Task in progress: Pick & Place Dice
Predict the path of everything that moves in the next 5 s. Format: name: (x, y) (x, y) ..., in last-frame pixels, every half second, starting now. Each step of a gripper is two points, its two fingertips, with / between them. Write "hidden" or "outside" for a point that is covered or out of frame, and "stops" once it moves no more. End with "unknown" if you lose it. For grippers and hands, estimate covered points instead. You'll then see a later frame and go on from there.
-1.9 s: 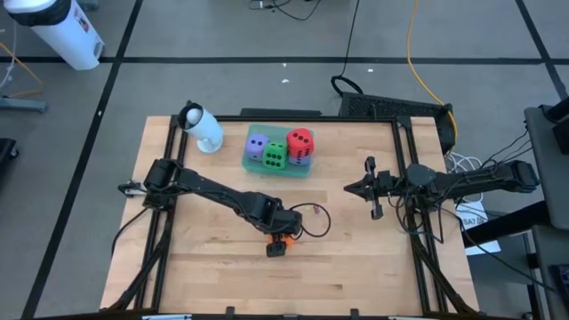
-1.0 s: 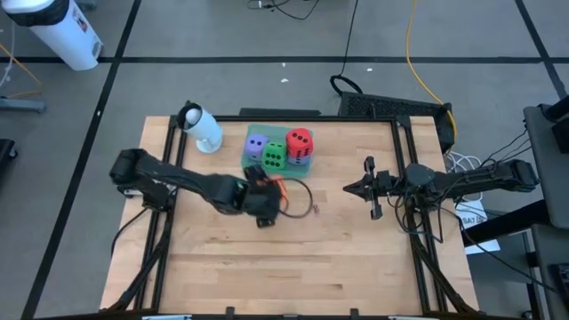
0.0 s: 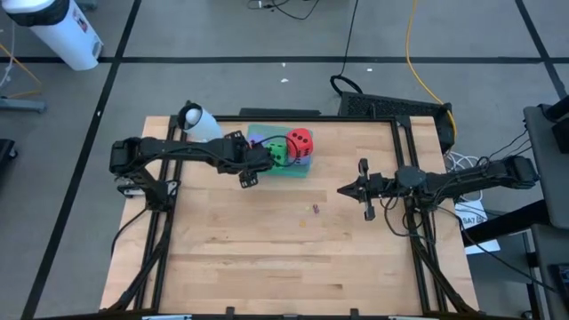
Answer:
large orange die: (258, 157) (259, 157) (261, 156) (261, 157) (260, 157) (260, 158) (260, 158) (260, 158) (259, 162) (266, 175) (303, 192)
teal plastic bin: (277, 151) (278, 151) (280, 151) (282, 151) (283, 151) (283, 151) (284, 151) (284, 151) (286, 149) (287, 142) (286, 142)
large red die: (300, 143) (302, 143) (304, 142) (304, 141) (305, 141) (306, 141) (306, 140) (307, 140) (308, 139) stops
large green die: (275, 156) (276, 156) (278, 156) (280, 156) (281, 156) (282, 156) (282, 156) (283, 156) (284, 154) (284, 147) (284, 148)
large purple die: (257, 147) (258, 146) (260, 145) (261, 145) (261, 145) hidden hidden hidden hidden (267, 135) (266, 136)
large purple die: (300, 154) (301, 153) (302, 153) (304, 152) (304, 152) hidden hidden hidden hidden hidden (307, 145)
robot's left gripper: (244, 146)/(251, 167) (253, 147)/(256, 168) (254, 145)/(259, 167) (256, 146)/(261, 169) (257, 145)/(260, 168) (258, 147)/(261, 170) (261, 148)/(263, 171) (262, 150)/(264, 173) (265, 150)/(267, 173) (256, 146)/(261, 169) (241, 152)/(249, 173)
robot's right gripper: (338, 190)/(338, 190) (334, 190)/(334, 190) (334, 190)/(334, 190) (319, 188)/(319, 188) (280, 172)/(280, 172) (261, 163)/(261, 163) (263, 159)/(263, 159) (266, 159)/(266, 159) (267, 162)/(267, 162) (266, 160)/(266, 160) (285, 184)/(285, 184)

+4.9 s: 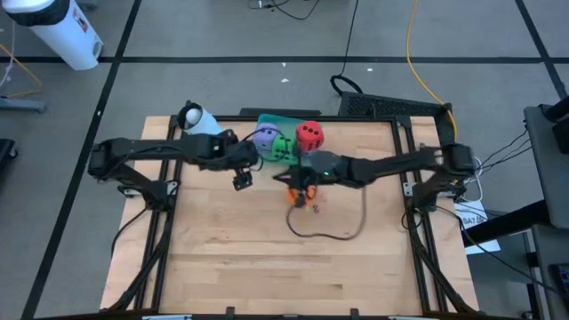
robot's left gripper: (241, 147)/(249, 170) (264, 188)/(265, 194) (281, 200)/(281, 200) (272, 168)/(273, 169) (247, 154)/(247, 154) (246, 147)/(246, 147) (255, 154)/(255, 154) (259, 157)/(259, 157) (279, 197)/(279, 197) (284, 211)/(284, 211) (294, 213)/(294, 213)
robot's right gripper: (274, 175)/(274, 175) (331, 197)/(331, 197) (341, 192)/(341, 192) (342, 188)/(342, 188) (344, 171)/(344, 171) (346, 159)/(346, 159) (347, 156)/(347, 156) (349, 158)/(349, 158) (341, 179)/(341, 179) (338, 185)/(338, 185) (341, 173)/(341, 173)

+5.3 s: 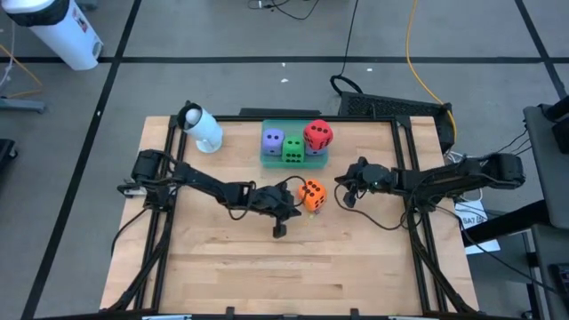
large orange die: (312, 195) (311, 195) (308, 195) (304, 196) (301, 194) (292, 180) (286, 159) (286, 142) (284, 139) (277, 137) (277, 139)
robot's left gripper: (301, 215)/(301, 215) (302, 211)/(302, 211) (308, 207)/(308, 208) (306, 207)/(306, 208) (305, 203)/(305, 203) (297, 189)/(298, 190) (289, 166)/(289, 167) (283, 149)/(283, 149) (278, 147)/(278, 147) (271, 145)/(271, 145) (266, 143)/(266, 143)
robot's right gripper: (334, 178)/(334, 178) (325, 182)/(325, 182) (317, 188)/(317, 188) (313, 192)/(313, 192) (307, 188)/(307, 188) (298, 175)/(298, 175) (292, 152)/(292, 152) (296, 138)/(296, 138) (292, 139)/(292, 139) (285, 139)/(285, 139) (287, 146)/(287, 146)

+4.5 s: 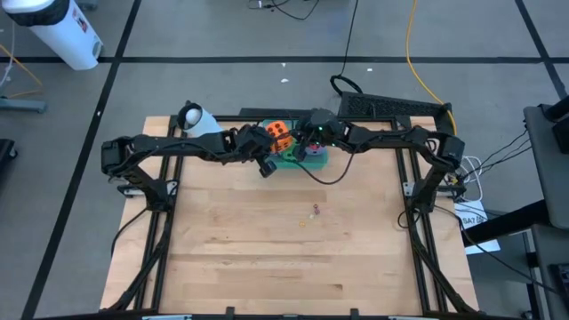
teal plastic bin: (294, 144) (294, 144) (294, 144) (294, 144) (294, 144) (294, 144) (294, 144) (300, 141) (303, 138) stops
large red die: (318, 134) hidden hidden hidden (318, 133) (318, 133) (318, 133) (325, 130) stops
large green die: (293, 149) (293, 149) (293, 149) (293, 149) (293, 149) (293, 149) (293, 149) (299, 146) (303, 144) stops
large purple die: (273, 141) (273, 141) (273, 141) hidden hidden hidden hidden (281, 136) stops
large purple die: (316, 144) hidden hidden hidden hidden hidden hidden (324, 140) stops
robot's right gripper: (285, 139)/(285, 139) (287, 146)/(287, 146) (286, 150)/(286, 150) (288, 148)/(288, 148) (286, 150)/(287, 150) (286, 151)/(286, 151) (287, 153)/(287, 153) (294, 146)/(294, 146) (297, 146)/(297, 146) stops

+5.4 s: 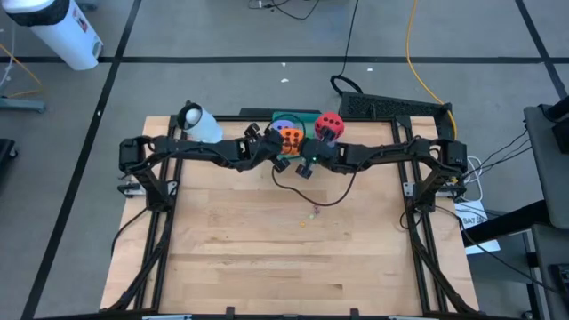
robot's left gripper: (279, 140)/(279, 140) (274, 142)/(274, 142) (273, 142)/(273, 142) (274, 144)/(274, 144) (269, 147)/(269, 147) (264, 145)/(264, 145) (252, 166)/(252, 166) (240, 176)/(240, 176) (229, 174)/(229, 174) stops
robot's right gripper: (302, 146)/(302, 146) (306, 148)/(306, 148) (312, 146)/(312, 146) (321, 151)/(321, 151) (341, 163)/(341, 163) (340, 170)/(340, 170) (345, 174)/(345, 174) (349, 177)/(349, 177) (355, 176)/(355, 176) (338, 192)/(338, 192) (308, 215)/(310, 205)

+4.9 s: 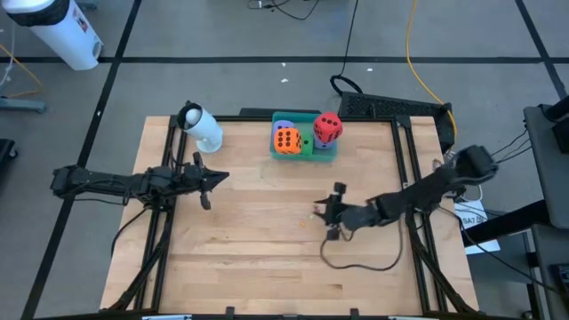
robot's left gripper: (229, 174)/(230, 175) (229, 174)/(230, 175) (230, 174)/(230, 175) (229, 174)/(230, 175) (230, 174)/(230, 175) (229, 174)/(230, 175) (227, 168)/(228, 170) (224, 160)/(225, 162) stops
robot's right gripper: (313, 211)/(315, 203) (304, 227)/(303, 217) (303, 227)/(302, 218) (301, 226)/(300, 217) (299, 226)/(299, 217) (295, 227)/(294, 217) (304, 208)/(305, 198) (312, 207)/(313, 198) (317, 203)/(320, 195) stops

